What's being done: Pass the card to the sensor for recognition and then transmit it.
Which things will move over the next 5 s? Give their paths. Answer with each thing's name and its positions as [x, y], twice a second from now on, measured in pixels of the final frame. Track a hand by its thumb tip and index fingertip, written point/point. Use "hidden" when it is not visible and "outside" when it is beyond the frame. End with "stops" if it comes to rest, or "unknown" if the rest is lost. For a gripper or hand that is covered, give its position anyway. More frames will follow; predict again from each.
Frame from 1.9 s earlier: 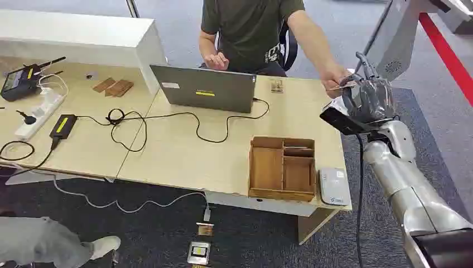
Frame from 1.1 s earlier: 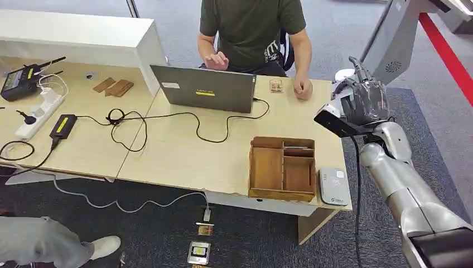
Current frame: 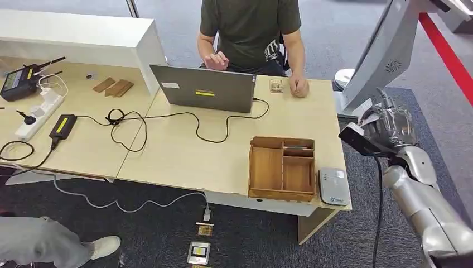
photo ID card: [369, 118] [366, 138] [364, 146] [363, 153] [376, 161] [380, 169] [373, 177] [363, 180] [353, 185] [345, 190] [343, 196]
robot hand: [367, 124]/[361, 119] [364, 144]/[357, 138] [362, 152]/[356, 146] [362, 159]/[355, 153] [375, 167]/[368, 161] [378, 175]/[372, 169] [373, 183]/[366, 177] [362, 186]/[356, 180] [353, 190]/[346, 184] [346, 195]/[338, 189] [344, 201]/[336, 195]

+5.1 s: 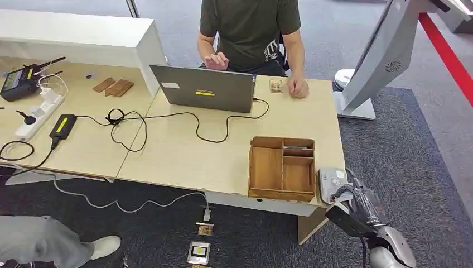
photo ID card: [343, 197] [343, 197] [337, 155] [340, 102] [291, 65] [266, 76] [268, 81] hidden hidden hidden hidden
robot hand: [344, 202]/[336, 196] [343, 202]/[335, 196] [339, 167]/[328, 158] [342, 116]/[332, 107] [294, 78]/[282, 73] [268, 86]/[259, 79] [270, 94]/[266, 88] [265, 100]/[263, 59] [263, 95]/[263, 50] [272, 100]/[269, 55] [283, 109]/[276, 61]
human hand on the left: [228, 63]/[224, 58] [228, 63]/[224, 58] [228, 63]/[224, 58] [228, 63]/[224, 58] [228, 63]/[224, 58] [228, 62]/[224, 58] [227, 61]/[224, 58] [227, 61]/[224, 57] [227, 61]/[224, 58] [232, 58]/[231, 59] [239, 55]/[239, 62]
human hand on the right: [291, 87]/[292, 93] [291, 87]/[292, 93] [291, 87]/[292, 93] [288, 74]/[289, 80] [278, 49]/[268, 48] [260, 75]/[253, 78] [264, 78]/[258, 78] [285, 75]/[286, 80] [292, 77]/[295, 82] [275, 69]/[275, 76] [253, 58]/[249, 68]

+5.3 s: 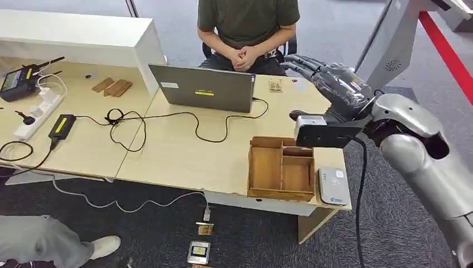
robot hand: [290, 115]/[280, 64] [293, 126]/[287, 81] [296, 138]/[295, 97] [296, 145]/[299, 108] [295, 147]/[299, 111] [290, 150]/[293, 115] [283, 153]/[284, 118] [277, 154]/[276, 120] [275, 154]/[274, 122] [277, 153]/[277, 122] [280, 151]/[280, 121]
human hand on the left: [243, 53]/[244, 63] [238, 52]/[239, 63] [233, 52]/[235, 64] [231, 53]/[232, 65] stops
human hand on the right: [239, 52]/[234, 63] [235, 52]/[229, 63] [230, 52]/[225, 63] [227, 53]/[222, 64] [228, 57]/[222, 67] stops

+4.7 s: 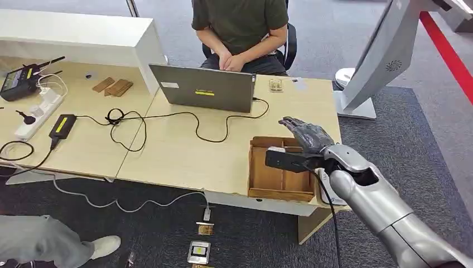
robot hand: [279, 152]/[279, 121] [280, 150]/[281, 121] [279, 148]/[278, 118] [273, 147]/[272, 115] [272, 145]/[270, 114] [282, 142]/[282, 111] [294, 142]/[294, 113] [295, 146]/[294, 120] [286, 159]/[278, 122] [275, 164]/[262, 124] [271, 164]/[260, 126]

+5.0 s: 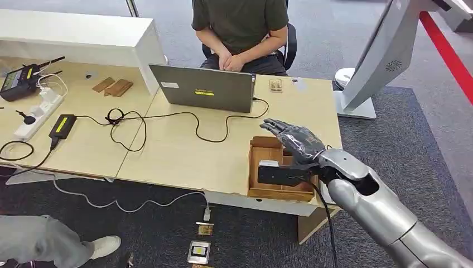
robot hand: [271, 164]/[260, 126] [270, 164]/[259, 127] [271, 160]/[262, 124] [272, 157]/[263, 121] [274, 151]/[268, 115] [277, 151]/[271, 116] [280, 152]/[276, 118] [280, 152]/[276, 119] [281, 154]/[277, 120] [282, 155]/[278, 122] [284, 153]/[280, 127]

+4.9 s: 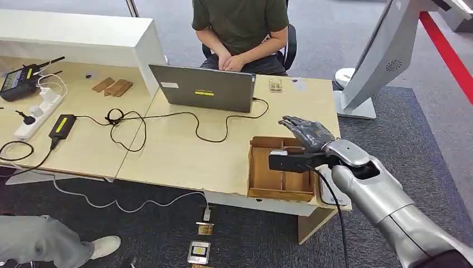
white key card: [296, 148] [289, 150] [289, 152] [292, 135] [300, 129] [295, 113] [283, 111] [271, 108] [276, 98] [281, 88] [285, 82]
robot hand: [282, 154]/[279, 122] [290, 148]/[286, 146] [291, 150]/[287, 147] [294, 126]/[289, 127] [304, 118]/[297, 119] [299, 101]/[293, 102] [286, 100]/[280, 100] [273, 100]/[268, 98] [312, 94]/[314, 85] [350, 88]/[361, 71] [372, 84]/[389, 63]
human hand on the left: [232, 56]/[232, 67] [232, 56]/[232, 67] [232, 56]/[232, 67] [232, 56]/[232, 67] [232, 56]/[232, 67] [236, 65]/[234, 71] [235, 66]/[232, 71] [234, 67]/[230, 72] [231, 63]/[228, 68] [229, 58]/[226, 63] [228, 55]/[225, 61]
human hand on the right: [229, 57]/[224, 67] [229, 57]/[224, 67] [229, 57]/[224, 67] [229, 57]/[224, 67] [229, 57]/[224, 67] [263, 51]/[266, 59] [265, 75]/[269, 86] [266, 99]/[272, 112] [270, 90]/[274, 102] [273, 80]/[276, 91] [276, 75]/[277, 85]

